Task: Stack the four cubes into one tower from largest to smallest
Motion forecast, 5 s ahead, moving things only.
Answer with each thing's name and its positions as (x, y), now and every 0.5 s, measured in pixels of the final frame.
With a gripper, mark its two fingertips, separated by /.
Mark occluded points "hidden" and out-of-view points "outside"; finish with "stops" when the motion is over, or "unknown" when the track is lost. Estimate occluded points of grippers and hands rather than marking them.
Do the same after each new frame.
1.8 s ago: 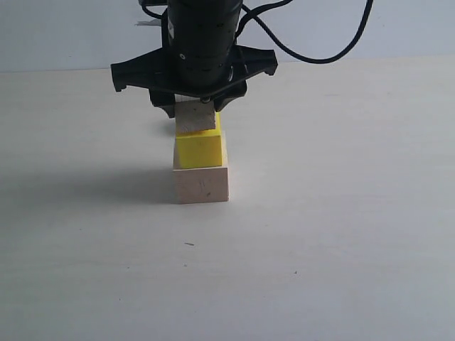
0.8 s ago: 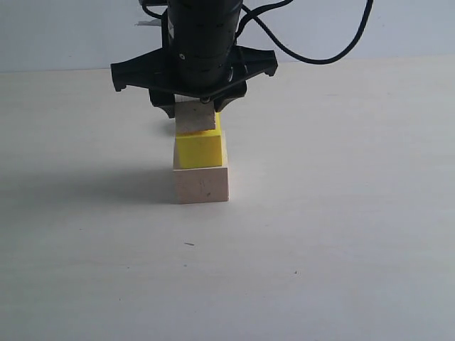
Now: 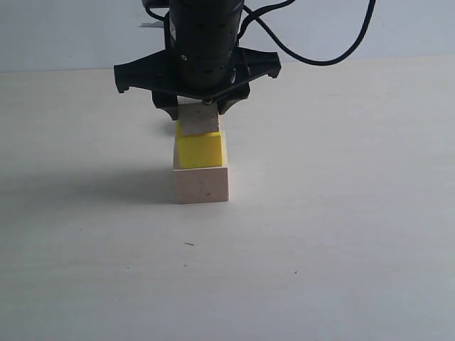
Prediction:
robot's left gripper: outside outside outside outside outside outside outside outside outside outside (16, 53)/(16, 53)
robot's right gripper: (176, 114)/(221, 109) (175, 114)/(222, 109) (171, 111)/(217, 106) (174, 107)/(219, 104) (174, 103)/(220, 101) (174, 102)/(220, 102) (169, 102)/(225, 102) (164, 98)/(224, 101) (185, 30)/(219, 30) (270, 39)/(270, 38) (384, 89)/(384, 89)

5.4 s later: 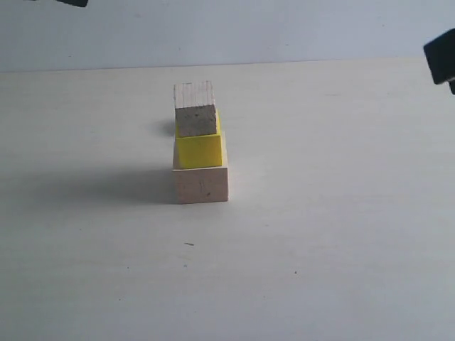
robot's left gripper: outside (100, 13)/(100, 13) (150, 31)/(151, 31) (174, 70)/(174, 70) (188, 94)/(188, 94) (189, 95)/(189, 95) (189, 93)/(189, 93) (193, 101)/(193, 101) (193, 110)/(193, 110) (177, 113)/(177, 113) (178, 81)/(178, 81)
robot's right gripper: (451, 80)/(452, 80) (451, 130)/(451, 130) (403, 202)/(404, 202) (403, 202)/(404, 202) (406, 198)/(407, 198) (410, 192)/(410, 192) (410, 192)/(410, 192) (406, 188)/(407, 188) (406, 187)/(406, 187) (407, 183)/(408, 183) (407, 183)/(408, 183)

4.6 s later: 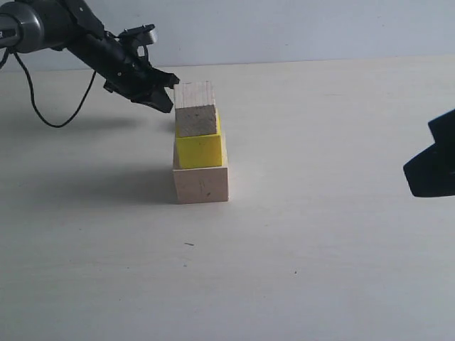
robot's left gripper: (170, 109)/(171, 109) (189, 79)/(189, 79) (205, 99)/(205, 99) (203, 109)/(203, 109) (187, 110)/(187, 110) (189, 99)/(189, 99) (210, 100)/(210, 100) (209, 110)/(209, 110) (198, 110)/(199, 110) (167, 103)/(167, 103) (145, 91)/(145, 91)

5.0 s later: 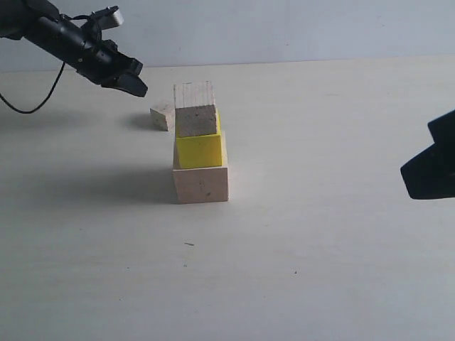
small wooden cube: (164, 117) (164, 117) (164, 117) (164, 117) (164, 117) (164, 117) (164, 117) (164, 117) (164, 117) (161, 106) (127, 51)
robot's left gripper: (145, 91)/(145, 91) (148, 73)/(161, 73) (148, 84)/(171, 93) (150, 82)/(173, 90) (151, 81)/(174, 90) (153, 88)/(176, 96) (156, 90)/(178, 99) (158, 94)/(180, 103) (161, 104)/(179, 112) (157, 97)/(173, 103) (130, 47)/(148, 52)

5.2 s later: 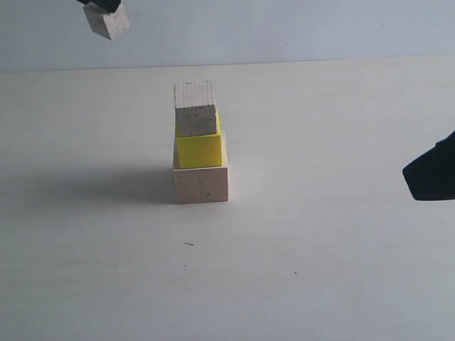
small wooden cube: (107, 20) (141, 12) (168, 28) (170, 27) (175, 43) (183, 62) (188, 59) (190, 67) (193, 69) (189, 74) (189, 75)
robot's left gripper: (99, 2)/(119, 7) outside/(151, 7) (153, 13)/(179, 19) (158, 9)/(190, 6) (154, 17)/(189, 10) (168, 45)/(207, 33) (163, 44)/(204, 34) (170, 57)/(210, 48) (172, 59)/(212, 50) (168, 64)/(208, 55) (172, 64)/(212, 55)
robot's right gripper: (407, 186)/(407, 186) (406, 186)/(407, 186) (406, 186)/(407, 186) (405, 185)/(406, 184) (388, 181)/(389, 181) (405, 143)/(405, 143) stops

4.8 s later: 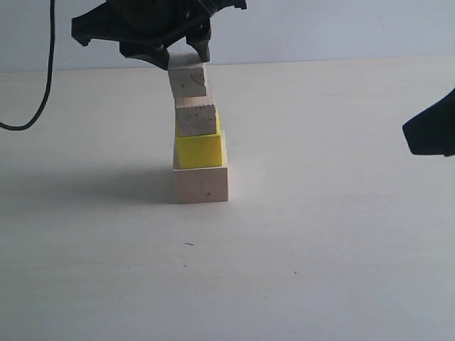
small wooden cube: (188, 75) (191, 75) (191, 79) (191, 82) (191, 82) (192, 84) (189, 83) stops
robot's left gripper: (169, 64)/(209, 55) (171, 65)/(210, 56) (174, 70)/(213, 61) (171, 70)/(210, 61) (171, 70)/(210, 61) (175, 73)/(215, 65) (168, 70)/(208, 62) (168, 70)/(208, 62) (169, 71)/(208, 62) (169, 71)/(208, 62) (163, 72)/(214, 61)

